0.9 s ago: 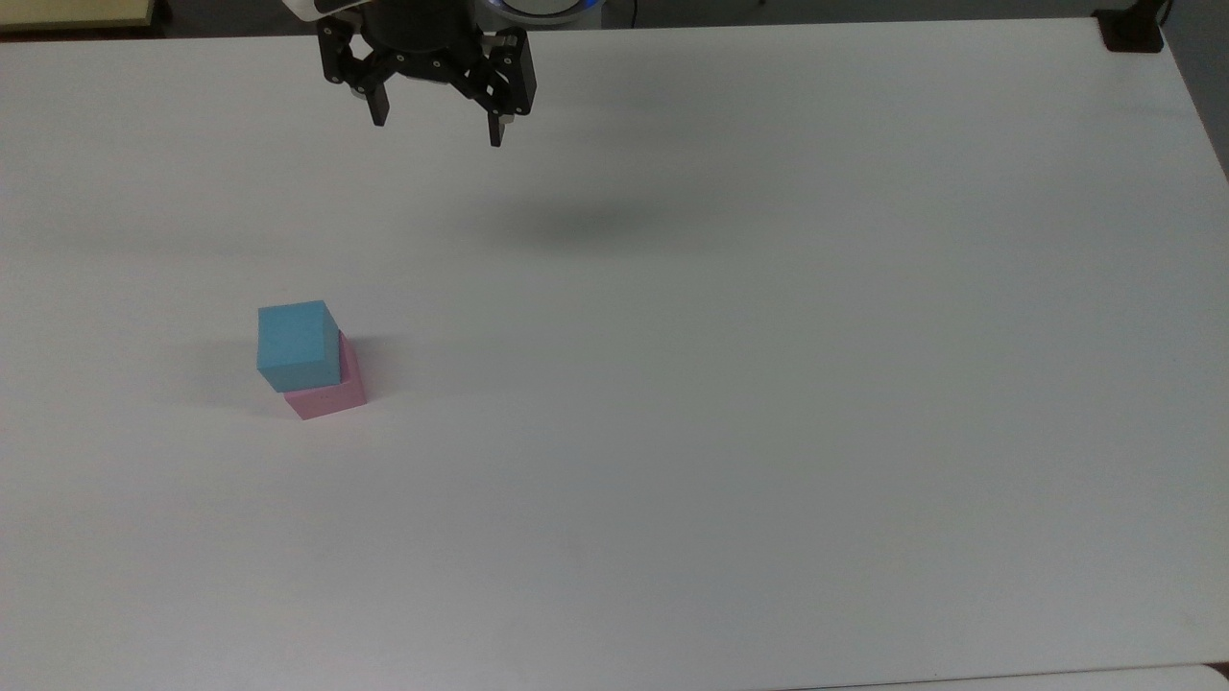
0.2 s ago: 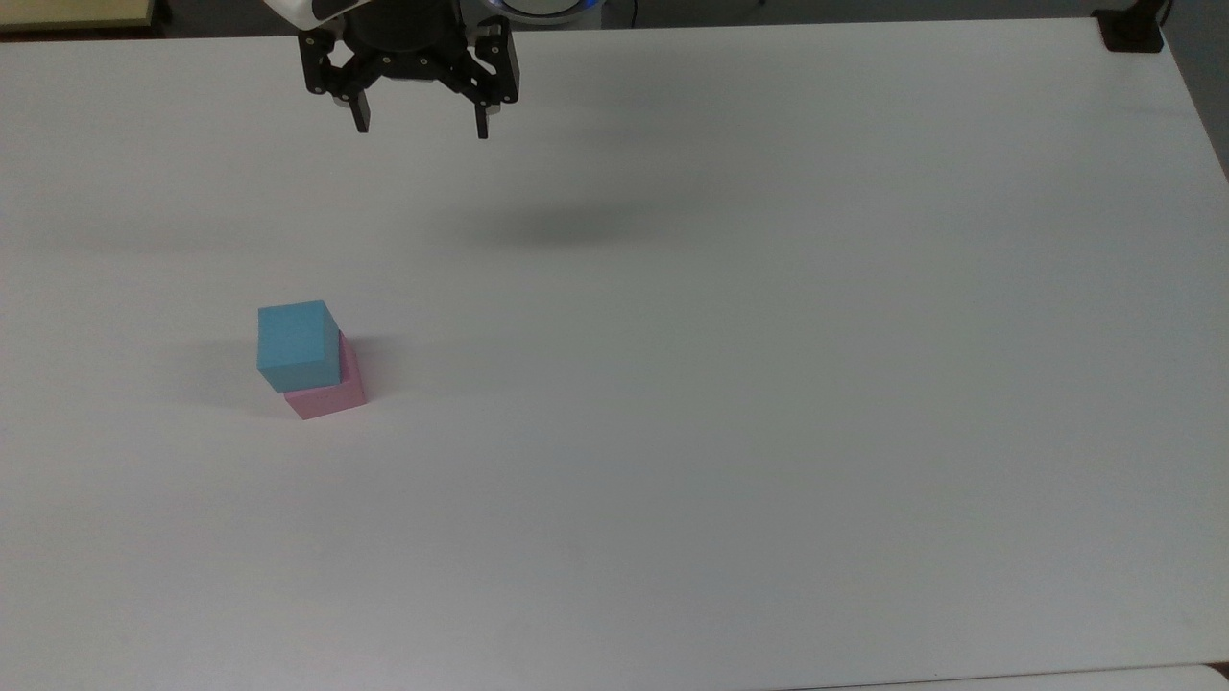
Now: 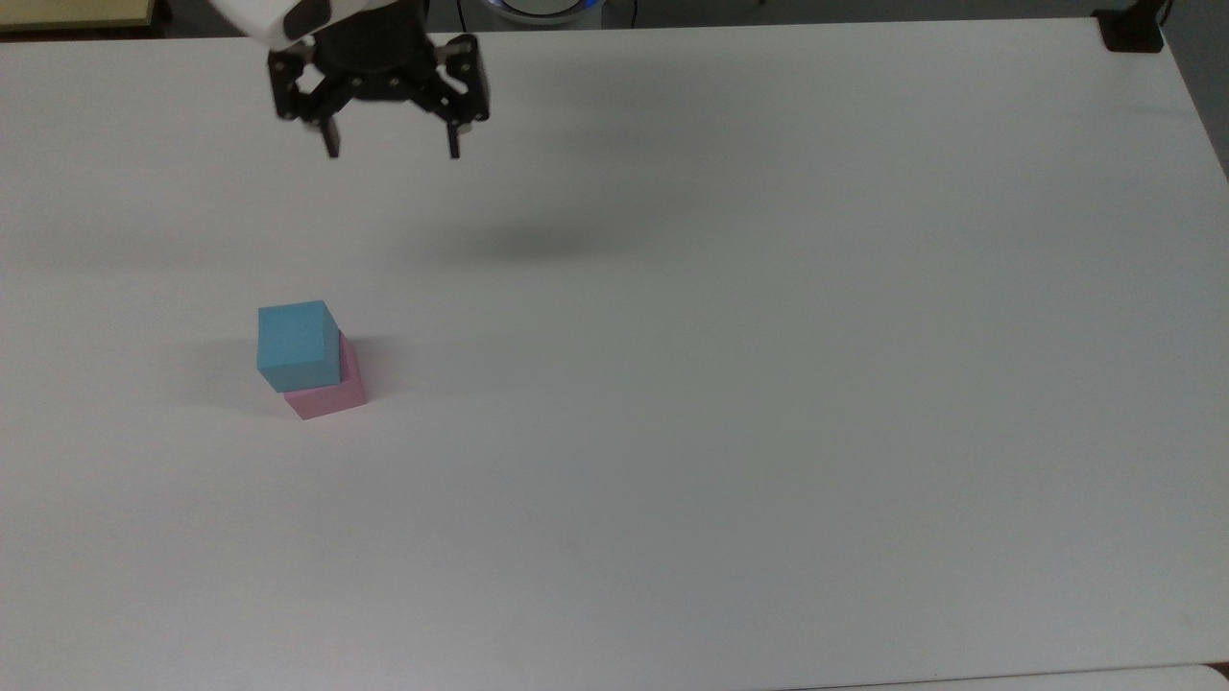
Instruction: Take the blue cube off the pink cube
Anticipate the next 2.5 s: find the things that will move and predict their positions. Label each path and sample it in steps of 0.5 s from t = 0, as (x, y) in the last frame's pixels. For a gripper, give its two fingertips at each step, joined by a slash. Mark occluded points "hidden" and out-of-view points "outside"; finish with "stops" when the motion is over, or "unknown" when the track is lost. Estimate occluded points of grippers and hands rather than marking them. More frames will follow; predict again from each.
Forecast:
blue cube: (298, 345) (298, 345) (298, 345) (300, 344) (381, 348) (488, 353)
gripper: (340, 149)/(449, 151) (231, 285)/(333, 283) (240, 318)/(338, 315) (250, 332)/(339, 330) (297, 335)/(355, 336) (486, 350)/(539, 349)

